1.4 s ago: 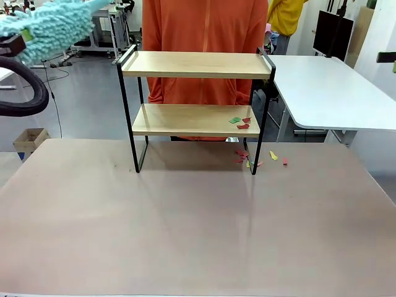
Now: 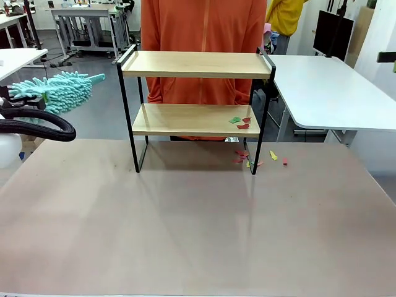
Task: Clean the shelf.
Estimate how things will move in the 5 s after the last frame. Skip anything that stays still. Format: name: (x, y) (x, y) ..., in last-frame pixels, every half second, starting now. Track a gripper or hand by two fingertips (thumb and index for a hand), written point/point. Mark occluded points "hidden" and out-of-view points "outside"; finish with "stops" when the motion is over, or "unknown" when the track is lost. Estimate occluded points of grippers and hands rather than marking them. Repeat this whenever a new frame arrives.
turquoise microfiber duster: (54, 95) (55, 94) (55, 93) (56, 92) (56, 93) (64, 99) (66, 97) (68, 94) (70, 92) (123, 101) hidden
human hand: outside outside outside (79, 75)/(88, 88) (79, 77)/(88, 90) (83, 79)/(92, 92) (87, 78)/(96, 91) (90, 77)/(100, 90) (94, 76)/(103, 90) (128, 95)/(126, 100) outside
robot's left gripper: (45, 97)/(39, 96) (44, 95)/(39, 94) (44, 95)/(39, 94) (45, 94)/(39, 93) (50, 96)/(32, 93) (39, 81)/(14, 80) outside outside outside stops

